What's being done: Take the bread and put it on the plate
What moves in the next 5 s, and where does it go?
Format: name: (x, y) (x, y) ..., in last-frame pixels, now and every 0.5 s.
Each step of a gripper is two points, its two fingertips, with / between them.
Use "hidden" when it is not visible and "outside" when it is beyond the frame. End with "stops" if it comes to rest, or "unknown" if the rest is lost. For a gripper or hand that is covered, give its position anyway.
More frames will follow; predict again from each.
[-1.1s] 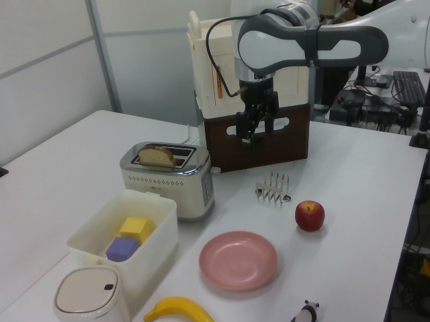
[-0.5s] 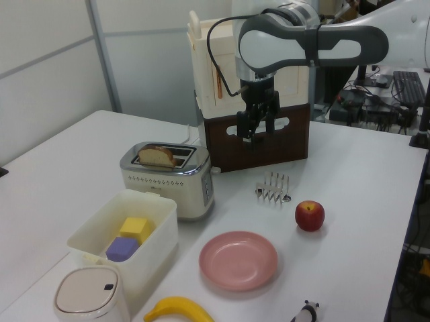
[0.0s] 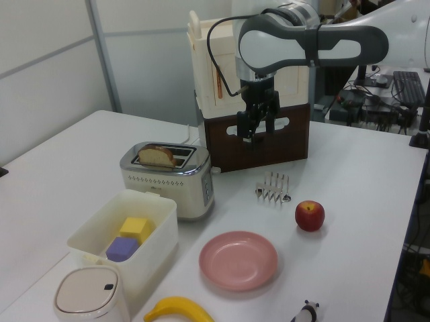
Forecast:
slice of bread: (159, 170) (159, 170) (159, 170) (159, 170) (159, 170) (158, 170) (157, 164) (158, 139) (157, 112) (181, 141) (204, 170)
gripper: (270, 133)/(251, 149) (270, 134)/(251, 149) (243, 124)/(224, 138) (205, 130)/(185, 143) (173, 146)/(154, 159) (167, 148)/(152, 158) (155, 148)/(152, 150) (160, 122)/(157, 124) (160, 94)/(157, 95) (182, 122)/(180, 123) (208, 156)/(205, 157)

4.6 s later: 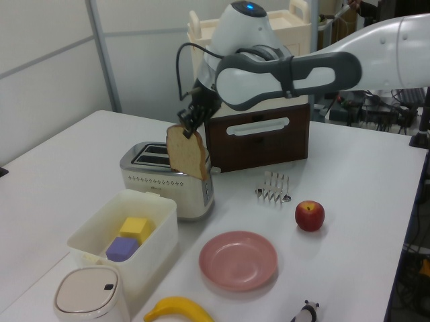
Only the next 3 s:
slice of bread: (187, 152) (210, 176) (226, 207) (227, 243) (227, 259) (228, 265) (227, 271)
pink plate: (238, 260) (238, 260) (238, 260) (237, 260) (232, 265) (227, 272) (227, 271)
gripper: (188, 132)/(186, 133) (211, 160)/(209, 161) (222, 183)/(220, 184) (220, 219)/(218, 220) (219, 235)/(212, 239) (224, 212)/(201, 221) (222, 191)/(199, 201)

